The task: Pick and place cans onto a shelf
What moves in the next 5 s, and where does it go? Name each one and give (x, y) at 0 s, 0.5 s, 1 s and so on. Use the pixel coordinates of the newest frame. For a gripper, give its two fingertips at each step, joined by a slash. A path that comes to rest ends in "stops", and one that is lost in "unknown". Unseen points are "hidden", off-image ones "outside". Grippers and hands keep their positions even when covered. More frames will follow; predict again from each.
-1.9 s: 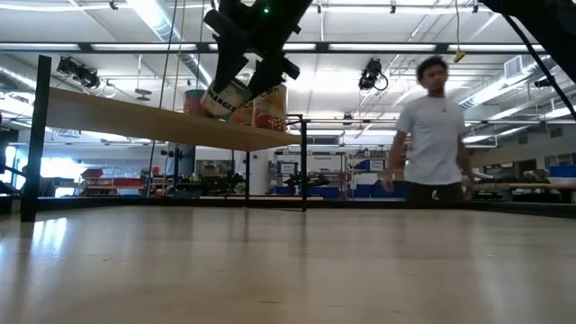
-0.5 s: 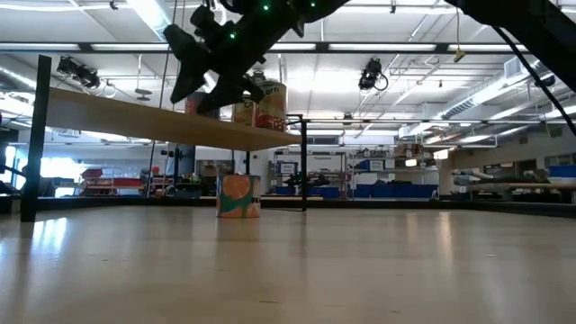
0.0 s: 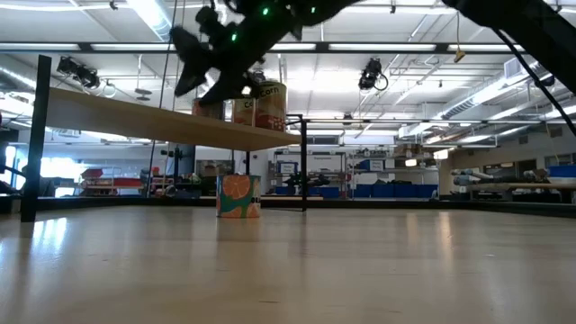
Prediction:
oranges can: (239, 196) (239, 196) (239, 196) (239, 196) (238, 196) (235, 188) (230, 134) (225, 54) (218, 92) (217, 106) (220, 106)
robot's right gripper: (177, 91)/(200, 101) (213, 50)/(233, 66) (227, 134)/(259, 143) (214, 163)/(242, 170) (217, 184)/(245, 186) (216, 186)/(241, 188) (217, 96)/(239, 113) (205, 54)/(234, 62) (202, 95)/(231, 102) (201, 99)/(229, 105) (203, 97)/(234, 102)

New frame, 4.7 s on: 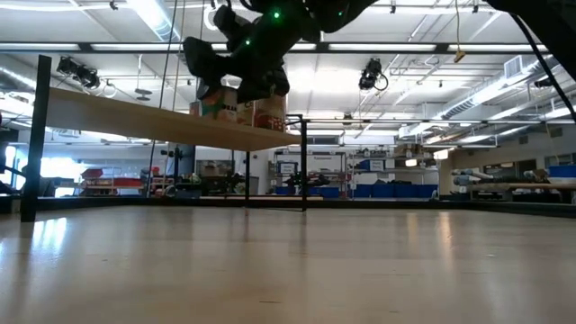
robot's right gripper: (201, 96)/(230, 102) (202, 96)/(236, 102) (205, 44)/(237, 56) outside/(230, 26) (160, 51)/(197, 71) (175, 70)/(211, 85) (180, 25)/(216, 46) outside outside outside outside

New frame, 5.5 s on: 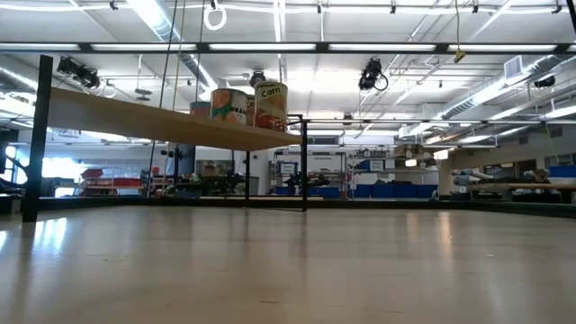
green peas can: hidden hidden hidden hidden (158, 68) (156, 90) (149, 100) stops
robot's left gripper: outside outside outside outside (154, 65)/(166, 52) (151, 104)/(163, 98) (143, 110)/(161, 102) (157, 96)/(179, 90) (162, 29)/outside outside outside
robot's right gripper: outside outside outside outside outside/(312, 0) (303, 8)/(316, 24) (317, 13)/(325, 24) (331, 15)/(334, 25) (341, 19)/(340, 30) (369, 4)/(359, 23) outside

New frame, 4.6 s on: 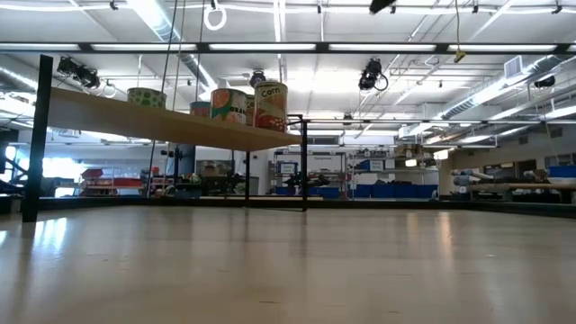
carrots can: hidden hidden hidden hidden hidden hidden hidden (175, 52) (179, 75) (180, 82) (180, 85)
robot's left gripper: outside outside outside outside outside outside (156, 11)/outside (164, 73)/(187, 64) (169, 88)/(191, 83) (163, 96)/(185, 93) (163, 97)/(188, 93)
robot's right gripper: outside/(370, 13) outside outside outside outside outside outside outside outside outside outside/(353, 1)

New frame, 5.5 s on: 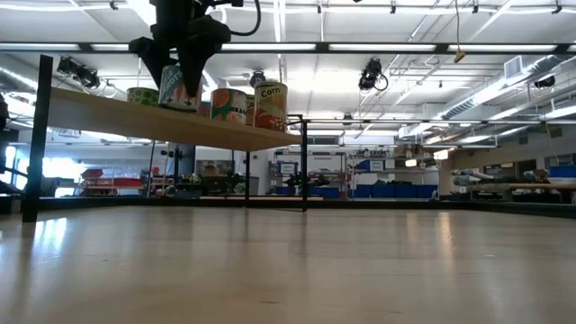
robot's left gripper: (169, 98)/(191, 94) (168, 95)/(198, 89) (197, 68)/(227, 56) (202, 76)/(207, 75) (186, 83)/(186, 83) (183, 90)/(183, 90) (202, 77)/(203, 76) (230, 97)/(230, 97) (226, 100)/(226, 100) (227, 98)/(227, 98) (229, 96)/(229, 96)

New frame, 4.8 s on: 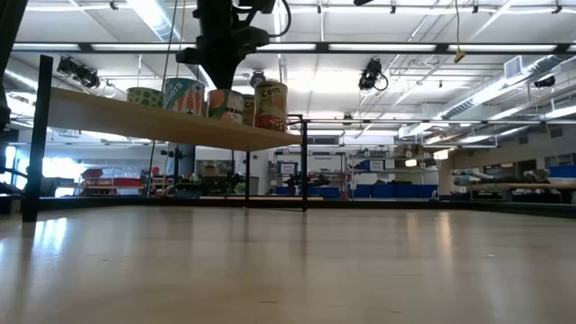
robot's left gripper: (226, 96)/(226, 96) (229, 96)/(230, 96) (230, 101)/(231, 101) (228, 91)/(229, 91) (207, 99)/(208, 99) (206, 110)/(207, 110) (207, 106)/(208, 106) (158, 67)/(159, 67) (149, 93)/(149, 93) (150, 99)/(150, 99) (162, 105)/(162, 105)
robot's right gripper: outside/(355, 3) outside/(355, 3) outside/(355, 4) outside/(353, 3) outside/(349, 5) outside/(348, 11) outside/(348, 11) outside/(340, 4) stops

